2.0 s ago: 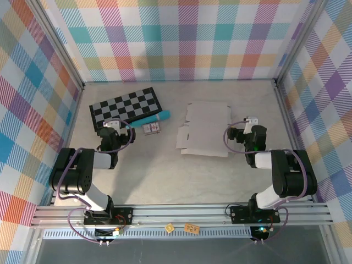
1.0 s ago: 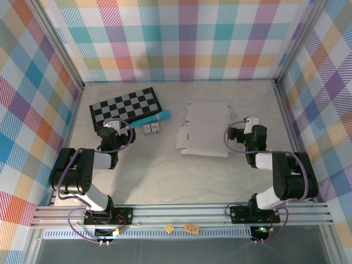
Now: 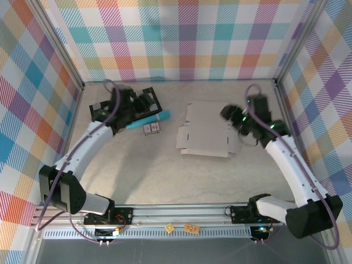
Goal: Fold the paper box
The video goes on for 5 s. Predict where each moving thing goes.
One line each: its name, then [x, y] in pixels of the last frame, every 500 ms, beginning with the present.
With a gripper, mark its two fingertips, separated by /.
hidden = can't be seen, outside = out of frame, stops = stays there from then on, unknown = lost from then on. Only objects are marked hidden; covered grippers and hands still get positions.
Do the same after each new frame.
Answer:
white paper box: [207, 129] [207, 129] [207, 125] [206, 119] [208, 112] [211, 106] [214, 105] [217, 104] [222, 113] [214, 125] [202, 159]
robot's left gripper: [139, 108]/[149, 100] [166, 147]/[174, 144] [168, 146]/[175, 143] [167, 145]/[174, 143] [160, 134]/[171, 133] [163, 121]/[178, 129] [176, 111]/[190, 120] [190, 105]/[197, 111] [198, 110]/[198, 110] [189, 123]/[190, 123] [175, 145]/[176, 145]
robot's right gripper: [224, 113]/[234, 122] [211, 154]/[214, 164] [209, 149]/[210, 157] [209, 148]/[209, 148] [215, 121]/[215, 121] [219, 104]/[219, 104] [221, 100]/[221, 100] [226, 96]/[226, 96] [234, 85]/[235, 96] [250, 67]/[251, 82] [206, 119]/[208, 127]

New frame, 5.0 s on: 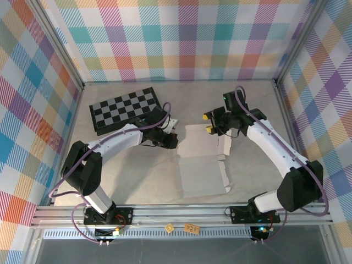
white paper box: [202, 159] [204, 152] [203, 149] [204, 148] [204, 149] [203, 149] [201, 146] [202, 144] [200, 142] [204, 138] [203, 134]
robot's left gripper: [176, 145]/[176, 145] [177, 139]/[177, 139] [177, 137]/[177, 137] [176, 137]/[177, 137] [176, 137]/[176, 137] [171, 118]/[178, 116] [174, 122]/[181, 117] [180, 125]/[187, 119] [183, 120]/[189, 115] [158, 131]/[159, 130] [172, 132]/[173, 130]
robot's right gripper: [205, 118]/[208, 127] [199, 113]/[201, 122] [198, 115]/[199, 121] [197, 116]/[198, 118] [197, 118]/[197, 118] [198, 118]/[198, 118] [198, 117]/[198, 117] [198, 116]/[198, 116] [200, 113]/[200, 114] [209, 110]/[209, 111] [215, 106]/[215, 106]

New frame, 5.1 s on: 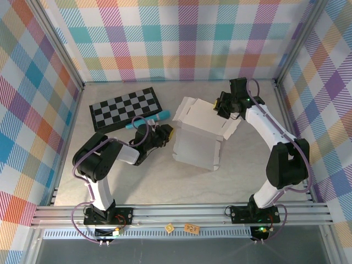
white paper box: [203, 133] [204, 133] [205, 133] [204, 134] [203, 135] [207, 145] [207, 143] [206, 139] [205, 136] stops
robot's left gripper: [174, 130]/[174, 128] [179, 127]/[180, 124] [182, 130]/[184, 126] [179, 133]/[184, 129] [163, 137]/[167, 135] [161, 136]/[164, 135] [172, 143]/[176, 143] [177, 138]/[181, 139] [177, 135]/[182, 136] [174, 134]/[181, 135] [175, 133]/[182, 134]
robot's right gripper: [215, 106]/[215, 106] [215, 106]/[215, 106] [215, 105]/[215, 105] [215, 105]/[215, 105] [203, 105]/[203, 105] [195, 118]/[195, 118] [194, 116]/[194, 116] [193, 114]/[193, 114] stops

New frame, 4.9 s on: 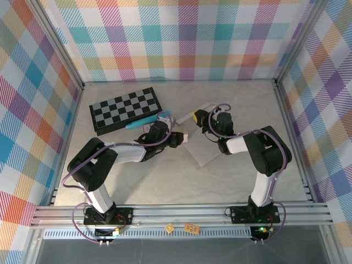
white paper box: [205, 134] [205, 133] [205, 132] [205, 131] [203, 130] [203, 129] [202, 128] stops
robot's left gripper: [175, 134]/[182, 135] [175, 133]/[183, 134] [177, 130]/[183, 131] [178, 128]/[183, 129] [174, 127]/[182, 128] [176, 123]/[182, 124] [178, 122]/[178, 122] [178, 121]/[180, 121] [176, 119]/[180, 119] [178, 117]/[178, 117] [177, 120]/[178, 120]

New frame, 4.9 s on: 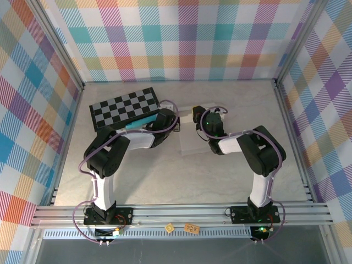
white paper box: [200, 128] [199, 131] [198, 132] [198, 132] [198, 132] [199, 133] [200, 134] [199, 135] [199, 136] [198, 137] [194, 139]
robot's left gripper: [177, 119]/[178, 119] [175, 124]/[178, 124] [177, 124]/[181, 124] [176, 126]/[179, 127] [177, 129]/[178, 129] [178, 129]/[180, 129] [178, 129]/[181, 129] [180, 130]/[180, 130] [179, 129]/[179, 129] [176, 128]/[176, 128] [172, 132]/[173, 132]
robot's right gripper: [193, 108]/[193, 108] [193, 113]/[193, 114] [195, 115]/[195, 115] [193, 115]/[193, 116] [193, 115]/[193, 115] [193, 114]/[193, 114] [193, 114]/[193, 114] [193, 113]/[193, 113] [193, 114]/[193, 114] [199, 99]/[201, 107] [204, 108]/[207, 116]

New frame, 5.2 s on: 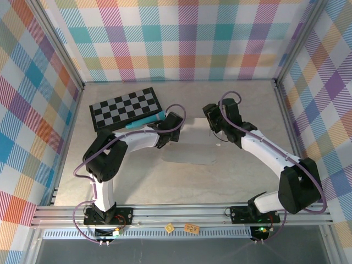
white paper box: [192, 140] [191, 140] [195, 141] [199, 138] stops
robot's left gripper: [171, 131]/[171, 131] [170, 131]/[170, 131] [172, 131]/[172, 131] [174, 126]/[174, 126] [174, 126]/[175, 126] [174, 126]/[175, 126] [174, 126]/[175, 126] [174, 128]/[174, 128] [174, 128]/[174, 128] [175, 124]/[175, 124] [175, 124]/[175, 124]
robot's right gripper: [205, 110]/[208, 118] [205, 113]/[209, 121] [211, 112]/[217, 120] [215, 99]/[222, 107] [216, 108]/[223, 115] [213, 114]/[219, 121] [213, 114]/[217, 120] [214, 115]/[218, 120] [215, 113]/[218, 120] [220, 137]/[225, 143] [216, 140]/[220, 145]

